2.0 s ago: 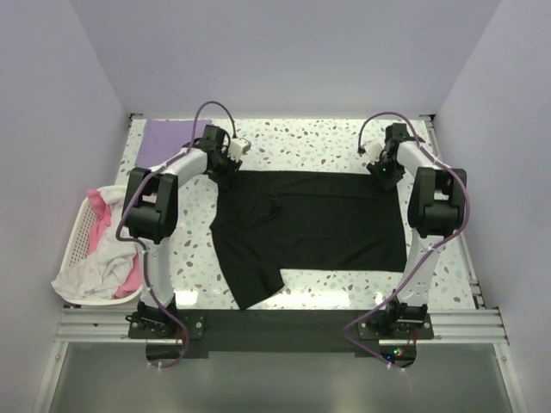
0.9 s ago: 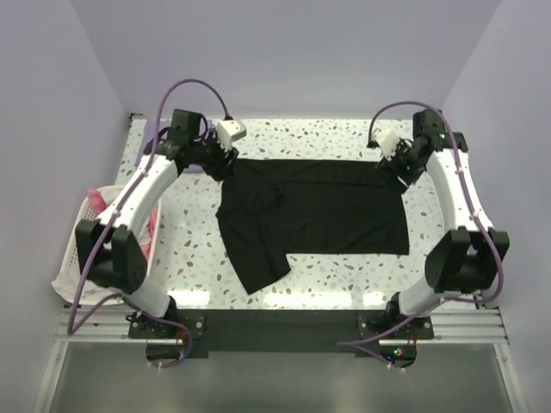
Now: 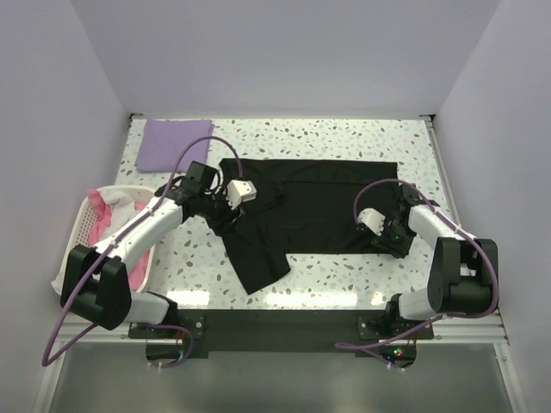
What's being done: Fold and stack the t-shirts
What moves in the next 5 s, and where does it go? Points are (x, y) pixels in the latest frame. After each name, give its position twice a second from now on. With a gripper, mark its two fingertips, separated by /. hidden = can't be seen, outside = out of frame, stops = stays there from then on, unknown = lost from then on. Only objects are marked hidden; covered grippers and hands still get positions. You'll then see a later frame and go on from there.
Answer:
black t-shirt: (305, 213) (305, 213) (305, 213) (303, 216) (307, 209) (308, 202) (308, 199) stops
robot's left gripper: (230, 219)/(236, 231) (233, 248)/(235, 260) (240, 255)/(239, 266) (236, 265)/(236, 265) (233, 237)/(233, 237) (237, 211)/(237, 211) (236, 203)/(236, 203) (235, 199)/(235, 199) (235, 195)/(235, 195) (230, 193)/(232, 199) (216, 211)/(221, 216)
robot's right gripper: (395, 256)/(399, 246) (399, 250)/(400, 249) (400, 248)/(400, 247) (399, 250)/(399, 250) (400, 236)/(400, 236) (398, 213)/(398, 213) (396, 206)/(397, 206) (395, 203)/(395, 203) (394, 200)/(394, 200) (394, 200)/(398, 193) (389, 207)/(393, 204)

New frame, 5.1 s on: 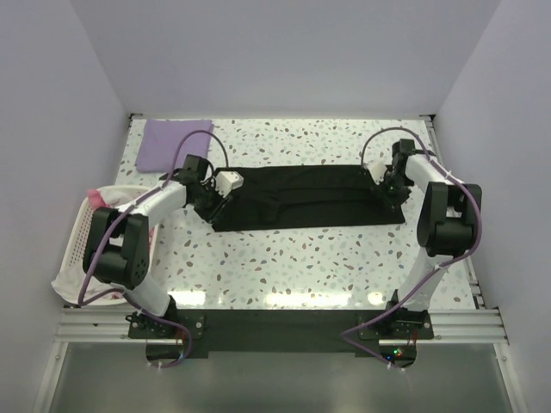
robot's left gripper: (216, 216)/(221, 221) (216, 223)/(221, 227) (217, 213)/(225, 221) (220, 217)/(225, 222) (219, 221)/(221, 222) (223, 214)/(228, 220) (236, 215)/(244, 222) (233, 219)/(242, 224) (234, 222)/(243, 225) (238, 221)/(244, 223) (241, 221)/(242, 221)
robot's right gripper: (388, 214)/(392, 211) (391, 221)/(397, 217) (399, 215)/(407, 214) (400, 219)/(403, 219) (406, 226)/(406, 226) (406, 228)/(410, 227) (399, 214)/(403, 213) (333, 204)/(340, 201) (281, 219)/(290, 217) (276, 221)/(283, 221) (277, 220)/(280, 220)

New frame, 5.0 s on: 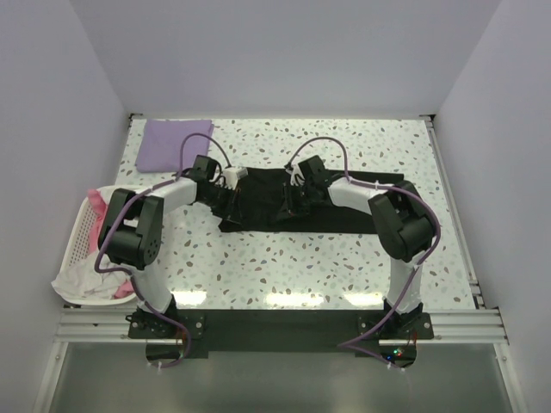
black t-shirt: (313, 202) (313, 202) (313, 202) (314, 202) (316, 202) (318, 200) (330, 189) (321, 181) (315, 196) (310, 212) (306, 222)
robot's left gripper: (241, 221)/(242, 221) (243, 213)/(243, 213) (248, 193)/(248, 193) (244, 207)/(245, 207) (237, 186)/(243, 190) (247, 216)/(252, 221) (253, 164)/(257, 168) (242, 139)/(251, 147) (238, 163)/(247, 170) (235, 178)/(244, 184) (256, 191)/(263, 196)
robot's right gripper: (276, 219)/(280, 219) (278, 205)/(279, 205) (281, 197)/(282, 197) (283, 203)/(285, 204) (297, 185)/(308, 184) (360, 188)/(372, 183) (373, 207)/(383, 199) (358, 226)/(362, 221) (349, 239)/(351, 235) (284, 270)/(286, 264) (325, 229)/(328, 225)

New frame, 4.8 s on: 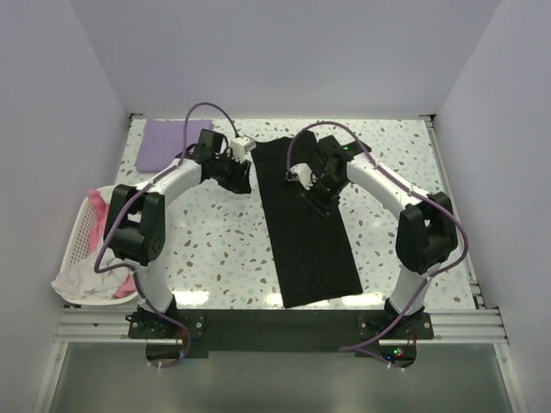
black t-shirt: (306, 222) (306, 223) (294, 226) (292, 226) (291, 222) (285, 205) (282, 196) stops
robot's left gripper: (244, 187)/(251, 191) (263, 197)/(270, 201) (257, 185)/(263, 189) (260, 178)/(268, 185) (263, 193)/(271, 197) (253, 173)/(261, 177) (243, 161)/(255, 169) (216, 126)/(235, 156) (246, 261)/(239, 288) (253, 264)/(250, 278) (258, 264)/(256, 271)
robot's right gripper: (313, 228)/(317, 223) (332, 248)/(334, 245) (313, 258)/(316, 255) (316, 209)/(322, 203) (313, 200)/(319, 195) (303, 179)/(310, 174) (296, 173)/(310, 162) (314, 145)/(334, 115) (326, 284)/(323, 255) (319, 274)/(316, 258) (315, 269)/(312, 259)

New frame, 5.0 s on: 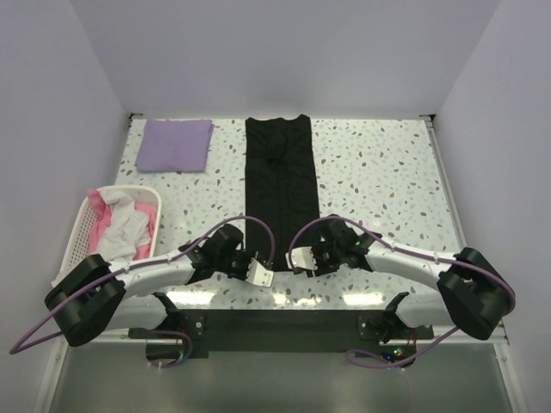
black t-shirt: (282, 196) (282, 194) (282, 190) (282, 183) (282, 177) stops
robot's left gripper: (258, 264)/(256, 271) (257, 271)/(257, 271) (256, 244)/(256, 244) (255, 206)/(255, 206) (258, 182)/(258, 182) (258, 178)/(258, 178) (256, 167)/(257, 175) (240, 170)/(245, 182) (252, 212)/(252, 224) (250, 219)/(250, 221) (251, 206)/(251, 206)
robot's right gripper: (315, 269)/(312, 259) (312, 268)/(312, 268) (317, 249)/(317, 249) (311, 210)/(311, 209) (309, 183)/(309, 183) (309, 182)/(309, 181) (309, 181)/(309, 166) (315, 184)/(317, 174) (312, 227)/(312, 221) (311, 221)/(311, 219) (313, 211)/(313, 211)

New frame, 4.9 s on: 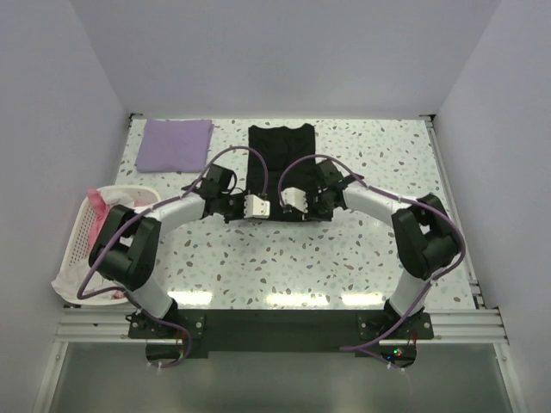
black t-shirt: (282, 174) (285, 184) (290, 208) (291, 214) (286, 230) (283, 243) (282, 245) (282, 245) (282, 243) (282, 238) (282, 246)
robot's left gripper: (249, 215)/(249, 215) (250, 213)/(250, 213) (254, 220)/(254, 220) (258, 199)/(258, 199) (254, 219)/(254, 219) (250, 224)/(251, 236) (279, 234)/(277, 245) (282, 238)/(280, 247) (283, 240)/(283, 240) (283, 222)/(283, 222) (281, 226)/(281, 226)
robot's right gripper: (314, 218)/(314, 218) (318, 216)/(318, 216) (328, 225)/(328, 224) (322, 207)/(322, 207) (318, 219)/(319, 219) (310, 233)/(313, 226) (286, 218)/(288, 217) (282, 219)/(284, 218) (282, 220)/(284, 218) stops

